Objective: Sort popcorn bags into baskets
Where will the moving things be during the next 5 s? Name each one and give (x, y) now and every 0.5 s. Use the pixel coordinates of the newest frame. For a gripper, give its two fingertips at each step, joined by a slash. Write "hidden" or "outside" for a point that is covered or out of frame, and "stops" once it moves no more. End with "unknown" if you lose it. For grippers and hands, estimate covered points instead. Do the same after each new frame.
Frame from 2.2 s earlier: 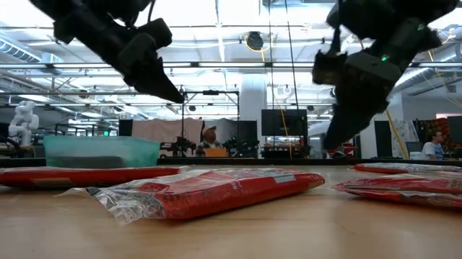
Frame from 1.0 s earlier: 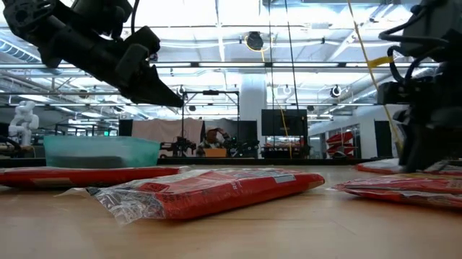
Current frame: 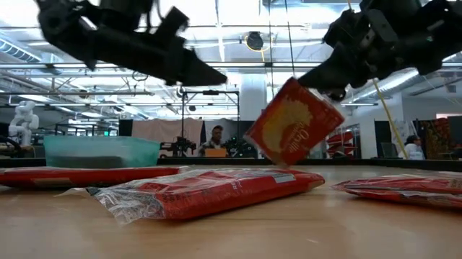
red popcorn bag: (294, 122) (296, 124) (297, 124) (283, 121) (260, 117) (237, 112) (225, 117) (225, 119) (235, 129) (238, 132) (203, 106)
robot's left gripper: (222, 81)/(226, 79) (263, 92)/(264, 90) (267, 113)/(267, 113) (267, 107)/(270, 108) (274, 129)/(274, 130) (221, 114)/(221, 114) (205, 119)/(205, 118) (198, 121)/(198, 121) (189, 132)/(190, 132) (200, 131)/(201, 130) (191, 106)/(191, 106)
robot's right gripper: (298, 83)/(298, 83) (295, 80)/(295, 80) (293, 83)/(293, 83) (293, 82)/(293, 82) (290, 79)/(290, 79) (276, 68)/(278, 75) (245, 99)/(247, 101) (246, 101)/(246, 102) (257, 116)/(257, 116) (262, 122)/(262, 122) (258, 113)/(258, 114)

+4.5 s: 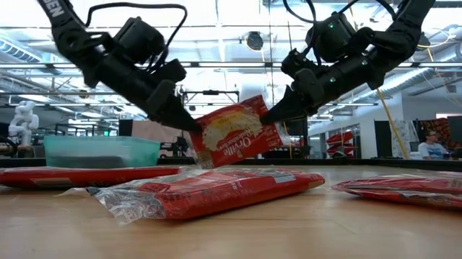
red popcorn bag: (238, 132) (203, 106) (139, 94) (98, 106) (100, 122) (95, 135) (96, 153) stops
robot's left gripper: (200, 131)/(201, 130) (191, 106)/(191, 106) (114, 72)/(114, 72) (77, 84)/(77, 84) (81, 101)/(80, 101) (78, 109)/(79, 111) (107, 119)/(109, 121) (105, 150)/(107, 151) (100, 139)/(102, 139) (142, 104)/(143, 103) (156, 102)/(156, 100)
robot's right gripper: (262, 122)/(262, 122) (258, 113)/(258, 114) (257, 113)/(259, 114) (258, 114)/(259, 114) (257, 112)/(258, 113) (255, 106)/(256, 107) (255, 107)/(256, 108) (258, 112)/(258, 113) (258, 112)/(259, 114) (253, 106)/(255, 113) (249, 91)/(257, 114)

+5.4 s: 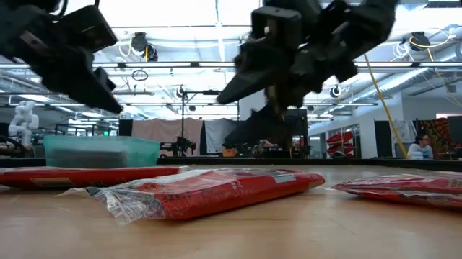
red popcorn bag: (87, 177) (91, 177) (113, 176) (132, 164) (152, 152) (166, 143) (167, 137) (168, 130) (174, 120) (184, 112) (203, 107)
robot's left gripper: (121, 110)/(118, 108) (55, 172)/(50, 171) (87, 174)/(84, 174) (117, 169)/(115, 169) (143, 132)/(142, 131) (139, 114)/(139, 109) (136, 143)/(135, 135) (143, 128)/(142, 127) (145, 110)/(145, 110) (153, 88)/(153, 88) (176, 88)/(176, 88)
robot's right gripper: (221, 106)/(230, 142) (192, 140)/(208, 173) (199, 149)/(214, 176) (204, 163)/(208, 170) (201, 138)/(201, 138) (202, 104)/(202, 104) (199, 99)/(199, 99) (194, 91)/(194, 91) (219, 77)/(220, 81) (220, 74)/(221, 83) (233, 98)/(233, 98)

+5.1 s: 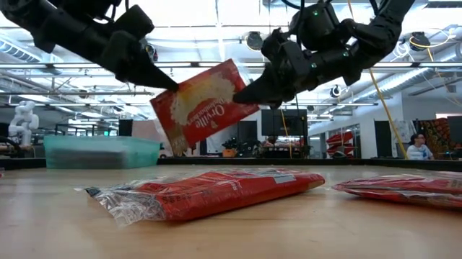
red popcorn bag: (206, 106) (212, 121) (213, 121) (212, 117) (178, 93) (140, 89) (121, 114) (122, 124) (123, 134) (121, 146) (120, 147)
robot's left gripper: (178, 88)/(178, 88) (161, 109)/(162, 104) (167, 122)/(168, 116) (180, 121)/(180, 121) (157, 74)/(156, 74) (127, 66)/(127, 66) (114, 98)/(115, 98) (117, 102)/(118, 102) (115, 115)/(117, 114) (119, 121)/(122, 121) (133, 139)/(135, 140)
robot's right gripper: (234, 100)/(234, 100) (243, 113)/(243, 113) (244, 114)/(244, 114) (243, 112)/(243, 112) (240, 103)/(240, 107) (240, 103)/(240, 107) (244, 110)/(242, 113) (244, 110)/(242, 113) (244, 111)/(243, 113) (245, 113)/(244, 116) (246, 114)/(244, 117)

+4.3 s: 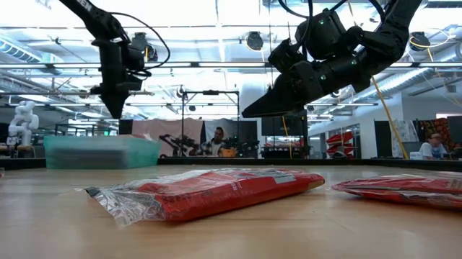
red popcorn bag: (121, 145) (120, 146) (120, 147) (118, 149) (114, 150) stops
robot's left gripper: (116, 119)/(118, 119) (134, 134)/(136, 135) (130, 147)/(132, 148) (116, 142)/(119, 144) (109, 142)/(112, 143) (108, 141)/(111, 143) (113, 143)/(114, 143) (121, 147)/(122, 147) (125, 138)/(125, 139) (122, 152)/(122, 152) (121, 146)/(121, 146)

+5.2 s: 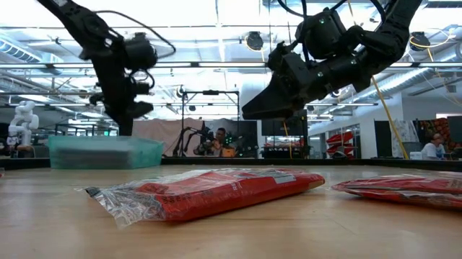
red popcorn bag with loose clear wrap: (209, 193) (209, 193) (209, 193) (209, 193) (212, 193) (223, 186) (234, 154) (246, 121) (249, 98) (242, 73) (236, 32)
red popcorn bag: (410, 191) (410, 191) (410, 191) (410, 191) (410, 191) (412, 191) (424, 191) (435, 191) (442, 191) stops
robot's left gripper: (129, 133)/(130, 134) (149, 108)/(149, 108) (155, 86)/(153, 83) (146, 103)/(121, 88) (107, 155)/(75, 156) (126, 192)/(106, 210) (194, 149)/(194, 149) (211, 78)/(211, 78) (213, 69)/(213, 69) (192, 45)/(196, 41) (193, 54)/(198, 50)
robot's right gripper: (243, 111)/(244, 117) (264, 123)/(262, 134) (309, 123)/(294, 138) (306, 123)/(291, 134) (307, 125)/(290, 133) (288, 129)/(276, 134) (275, 130)/(268, 127) (266, 120)/(262, 105) (248, 100)/(250, 97) (246, 70)/(246, 70) (242, 24)/(242, 25)

